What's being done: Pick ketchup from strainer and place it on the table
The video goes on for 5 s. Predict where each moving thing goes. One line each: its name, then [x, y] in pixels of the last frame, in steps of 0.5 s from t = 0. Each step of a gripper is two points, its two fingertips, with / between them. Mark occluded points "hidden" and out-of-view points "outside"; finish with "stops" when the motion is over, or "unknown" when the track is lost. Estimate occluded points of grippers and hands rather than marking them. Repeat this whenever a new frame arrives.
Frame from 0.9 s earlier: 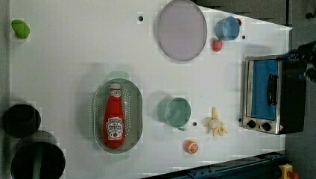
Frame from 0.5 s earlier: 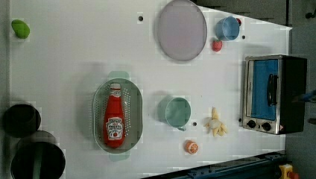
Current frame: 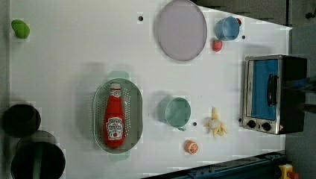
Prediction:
red ketchup bottle: [115, 118] [115, 118] [115, 118] [115, 118] [114, 118] [114, 118] [114, 119] [122, 127] [147, 113] [192, 85] [235, 74]
robot gripper: [284, 87]/[298, 106] [186, 102]/[191, 103] [144, 116]/[152, 118] [123, 119]/[134, 121] [112, 119]/[125, 120] [110, 120]/[124, 120] [108, 121]/[123, 121] [113, 129]/[132, 130] [136, 114]/[156, 114] [182, 85]/[201, 88] [227, 72]/[245, 76]

